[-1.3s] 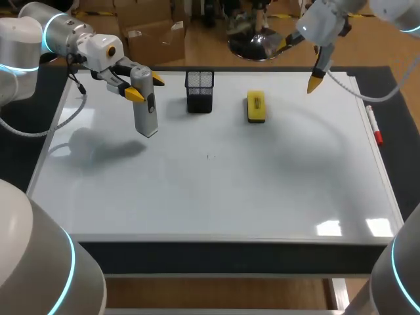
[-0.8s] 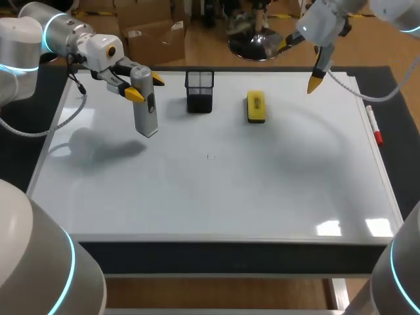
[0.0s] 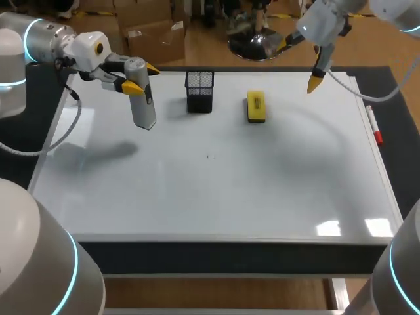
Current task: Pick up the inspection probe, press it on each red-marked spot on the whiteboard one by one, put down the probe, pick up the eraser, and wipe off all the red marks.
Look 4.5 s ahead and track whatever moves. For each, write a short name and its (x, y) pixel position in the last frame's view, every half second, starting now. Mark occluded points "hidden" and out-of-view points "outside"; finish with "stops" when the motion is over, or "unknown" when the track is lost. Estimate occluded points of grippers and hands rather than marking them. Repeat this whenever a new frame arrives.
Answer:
gray inspection probe: (140, 93) (150, 82) (163, 70) (177, 58) (186, 52) (194, 48) (196, 51) (198, 54) (199, 61) (200, 67)
robot's left gripper: (147, 79) (158, 66) (173, 49) (186, 40) (197, 31) (202, 30) (206, 32) (206, 36) (207, 42) (208, 52)

